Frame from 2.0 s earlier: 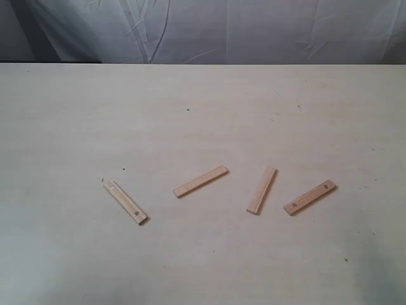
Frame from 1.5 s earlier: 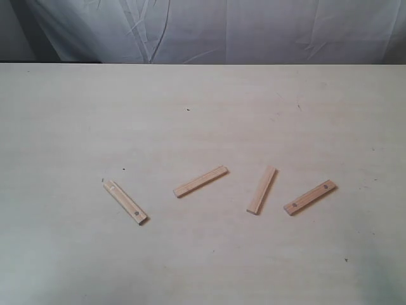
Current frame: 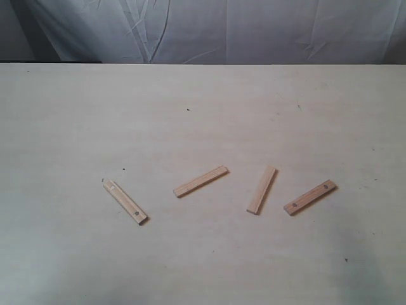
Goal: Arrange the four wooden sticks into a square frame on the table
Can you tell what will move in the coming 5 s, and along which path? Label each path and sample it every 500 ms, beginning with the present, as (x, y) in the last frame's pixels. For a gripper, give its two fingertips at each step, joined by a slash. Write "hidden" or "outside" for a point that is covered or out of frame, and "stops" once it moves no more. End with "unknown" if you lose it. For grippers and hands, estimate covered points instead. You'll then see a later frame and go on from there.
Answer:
plain wooden stick: (262, 190) (262, 190) (262, 190) (262, 190) (262, 190) (262, 190) (261, 182) (250, 173) (224, 192) (198, 211) (197, 210)
robot's right gripper: outside outside (245, 156)/(245, 156) (244, 178)/(270, 186) (250, 188)/(277, 195) (252, 190)/(275, 197) (257, 191)/(270, 194) (228, 182)/(240, 177) (195, 213)/(206, 206) (192, 215)/(205, 206) (217, 198)/(239, 189)

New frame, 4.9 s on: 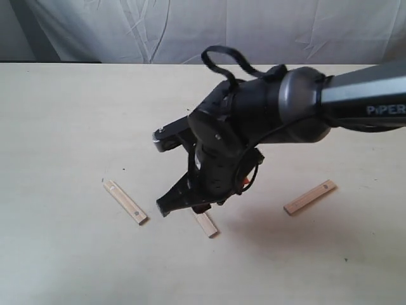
wooden stick with two dots: (310, 197) (310, 197) (310, 197) (309, 189) (309, 180) (248, 164) (235, 182) (233, 187) stops
robot's right gripper: (199, 208)/(220, 196) (301, 203)/(328, 209) (301, 187)/(333, 206) (305, 196)/(332, 210) (310, 179)/(324, 178) (241, 160)/(252, 155) (230, 190)/(239, 183) (227, 192)/(240, 182) (221, 182)/(234, 173) (197, 152)/(197, 152) (132, 163)/(132, 163)

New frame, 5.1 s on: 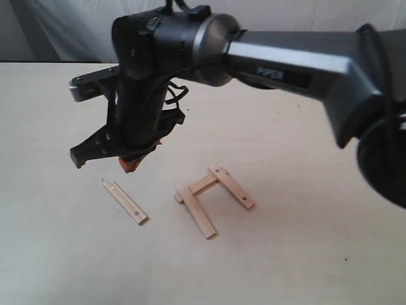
wooden stick with two dots: (126, 202) (126, 202) (127, 174) (172, 177) (246, 200) (235, 201) (228, 201) (227, 204) stops
robot's right gripper: (127, 167)/(127, 167) (113, 204)/(130, 189) (120, 199)/(131, 189) (157, 176)/(162, 162) (249, 210)/(244, 197) (228, 205)/(221, 194) (231, 210)/(220, 192) (229, 176)/(230, 174) (318, 173)/(319, 173) (359, 139)/(359, 139) outside

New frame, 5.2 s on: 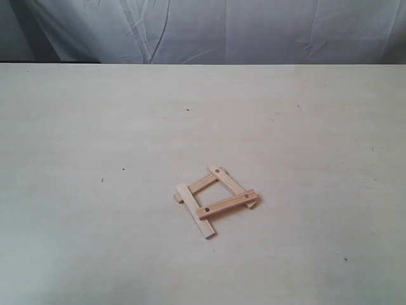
robot's left gripper: outside outside outside outside outside outside outside outside (35, 116)/(36, 116) (201, 175)/(201, 175) (221, 196)/(231, 215)

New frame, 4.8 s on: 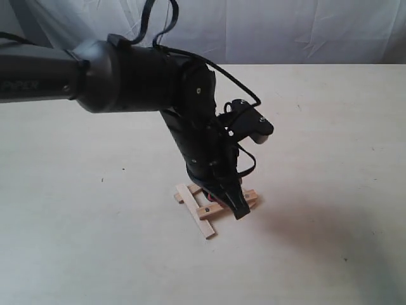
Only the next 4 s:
robot's left gripper: (220, 191)/(229, 205) (217, 204)/(225, 223) (214, 213)/(221, 224) (214, 213)/(228, 230) (172, 150)/(172, 150) (23, 130)/(24, 131) outside outside outside

